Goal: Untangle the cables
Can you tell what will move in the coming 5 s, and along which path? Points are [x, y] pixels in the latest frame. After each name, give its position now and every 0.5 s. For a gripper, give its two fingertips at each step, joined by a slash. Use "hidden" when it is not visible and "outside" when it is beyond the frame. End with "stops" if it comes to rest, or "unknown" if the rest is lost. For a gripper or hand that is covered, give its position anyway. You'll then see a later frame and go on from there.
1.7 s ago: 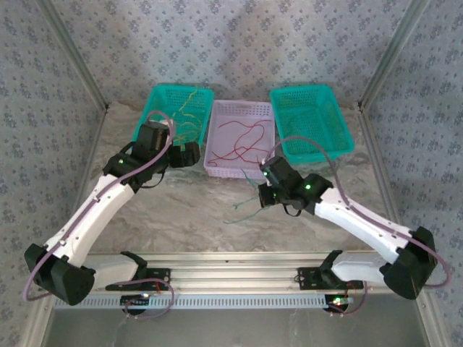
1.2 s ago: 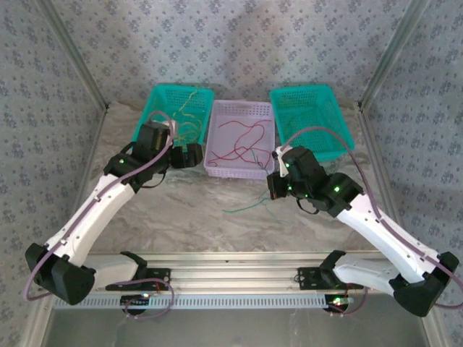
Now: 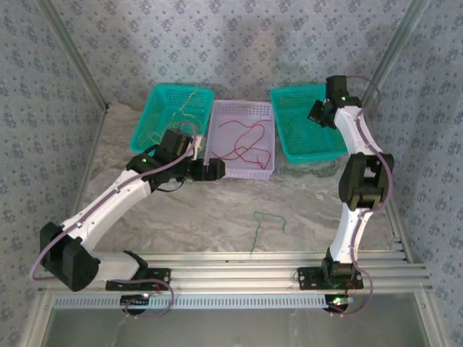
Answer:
green cable: [265, 225] [265, 225] [265, 225] [265, 225] [265, 225] [265, 225] [264, 213] [261, 193] [257, 173] [275, 154] [297, 135]
robot's left gripper: [199, 171]/[223, 170] [201, 172]/[224, 172] [201, 172]/[225, 172] [195, 168]/[220, 170] [193, 168]/[218, 170] [192, 167]/[217, 169] [192, 167]/[217, 169] [192, 167]/[217, 169] [188, 165]/[213, 168] [185, 166]/[211, 168] [184, 164]/[210, 167]
robot's right gripper: [318, 118]/[318, 118] [315, 120]/[319, 122] [318, 100]/[332, 106] [278, 170]/[295, 171] [271, 221]/[287, 219] [272, 221]/[287, 220] [278, 220]/[282, 220] [275, 219]/[275, 219] [276, 191]/[276, 191] [297, 153]/[297, 153] [309, 125]/[309, 125]

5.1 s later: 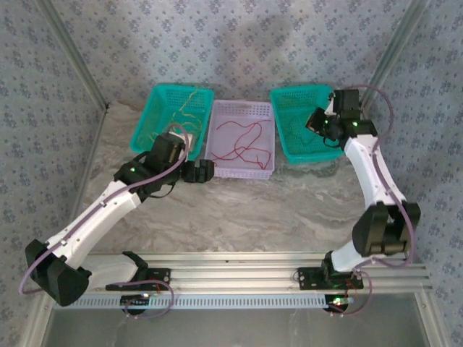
robot's left gripper: [184, 165]/[210, 167] [182, 165]/[209, 168] [181, 166]/[207, 168] [178, 165]/[205, 167] [158, 164]/[186, 162] [139, 170]/[168, 164] [126, 173]/[154, 166] [119, 175]/[145, 167] [112, 178]/[137, 168] [118, 175]/[143, 168] [126, 172]/[150, 167]
robot's right gripper: [311, 122]/[311, 122] [311, 123]/[311, 124] [308, 129]/[314, 132] [308, 107]/[330, 117] [323, 126]/[349, 138] [335, 162]/[361, 172] [325, 167]/[351, 176] [325, 163]/[349, 171] [316, 166]/[341, 170] stops

